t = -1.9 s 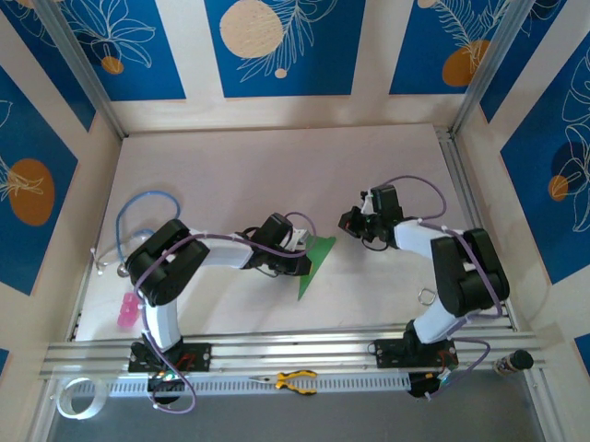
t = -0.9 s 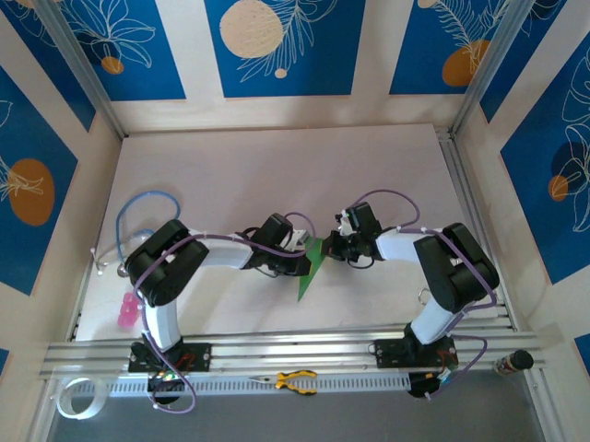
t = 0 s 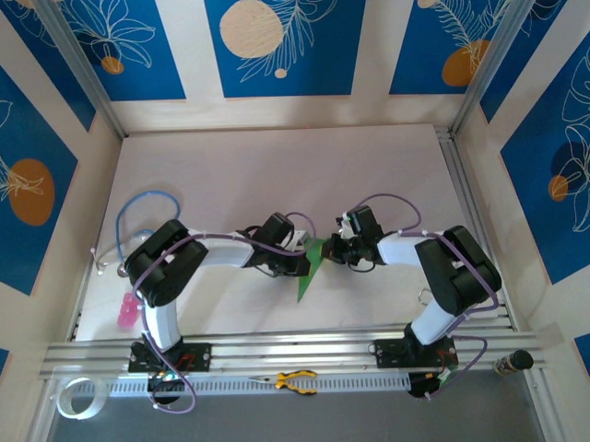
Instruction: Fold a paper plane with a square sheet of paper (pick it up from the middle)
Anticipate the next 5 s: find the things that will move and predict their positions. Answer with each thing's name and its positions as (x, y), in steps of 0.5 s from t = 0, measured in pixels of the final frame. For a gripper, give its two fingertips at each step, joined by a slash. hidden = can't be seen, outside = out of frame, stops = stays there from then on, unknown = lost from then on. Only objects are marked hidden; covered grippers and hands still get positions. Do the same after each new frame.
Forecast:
robot's left gripper: (309, 274)/(309, 274) (316, 266)/(316, 266) (319, 272)/(320, 272) (312, 278)/(313, 278) (295, 298)/(295, 298) (291, 294)/(291, 294) (289, 272)/(292, 271) (295, 274)/(298, 273) (297, 273)/(301, 271) stops
robot's right gripper: (323, 254)/(323, 254) (323, 254)/(323, 254) (322, 254)/(323, 254) (321, 255)/(321, 255) (321, 255)/(321, 255) (321, 253)/(321, 254) (325, 243)/(327, 244) (329, 256)/(332, 257) (325, 259)/(328, 261) (319, 265)/(321, 266) (318, 267)/(319, 268)

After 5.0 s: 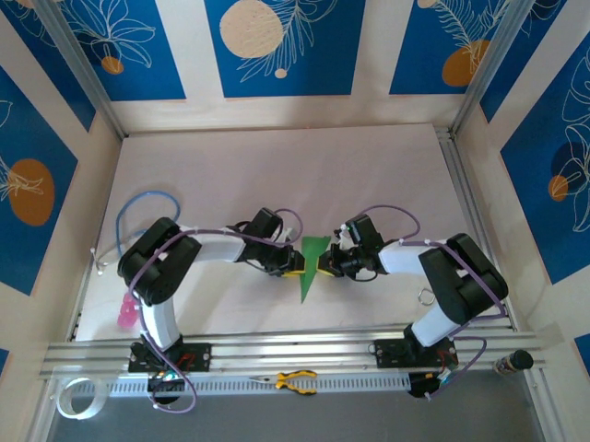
robot's left gripper: (300, 273)/(305, 271) (304, 271)/(307, 270) (304, 265)/(304, 265) (302, 264)/(303, 264) (301, 265)/(301, 265) (298, 264)/(303, 264) (291, 252)/(303, 252) (292, 267)/(302, 266) (289, 270)/(301, 269) (289, 271)/(300, 270) (293, 275)/(304, 273)
robot's right gripper: (318, 267)/(319, 268) (316, 268)/(317, 269) (314, 258)/(319, 261) (310, 245)/(319, 251) (309, 251)/(317, 256) (314, 255)/(314, 255) stops

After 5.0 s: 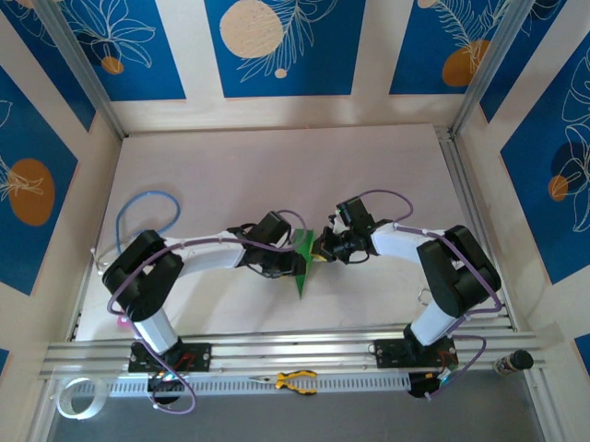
green folded paper plane: (303, 256) (303, 256) (303, 256) (303, 256) (303, 256) (303, 256) (303, 256) (302, 255) (295, 249) (291, 248) (289, 249)
robot's left gripper: (293, 275)/(304, 273) (297, 273)/(305, 272) (296, 272)/(303, 272) (292, 272)/(301, 272) (295, 271)/(304, 272) (296, 272)/(305, 272) (299, 269)/(304, 270) (299, 271)/(304, 272) (297, 264)/(299, 264) (284, 259)/(287, 260) (284, 261)/(289, 262)
robot's right gripper: (312, 254)/(313, 254) (312, 254)/(313, 254) (312, 254)/(313, 254) (312, 254)/(313, 254) (312, 254)/(313, 254) (312, 254)/(313, 254) (312, 254)/(313, 254) (312, 254)/(313, 254) (319, 245)/(325, 249) (330, 249)/(336, 254) (329, 249)/(336, 254)

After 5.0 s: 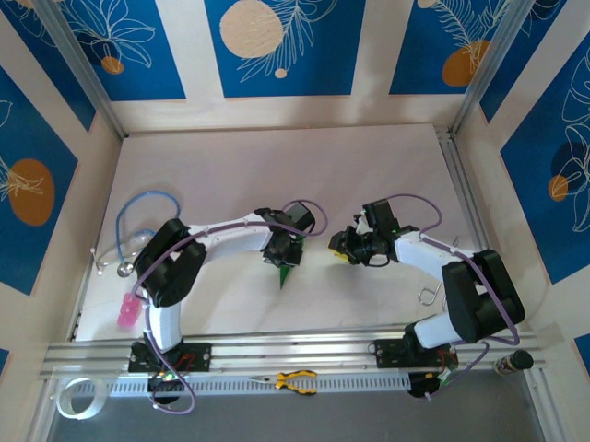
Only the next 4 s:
robot's left gripper: (284, 261)/(289, 262) (285, 262)/(289, 263) (283, 261)/(291, 261) (281, 257)/(291, 257) (282, 254)/(295, 253) (284, 253)/(296, 252) (284, 246)/(299, 245) (220, 212)/(254, 209) (172, 222)/(205, 222)
robot's right gripper: (330, 249)/(336, 254) (327, 249)/(334, 254) (327, 250)/(334, 255) (329, 248)/(335, 253) (330, 246)/(336, 252) (334, 244)/(340, 249) (345, 239)/(354, 244) (378, 204)/(394, 205) (371, 213)/(399, 212)

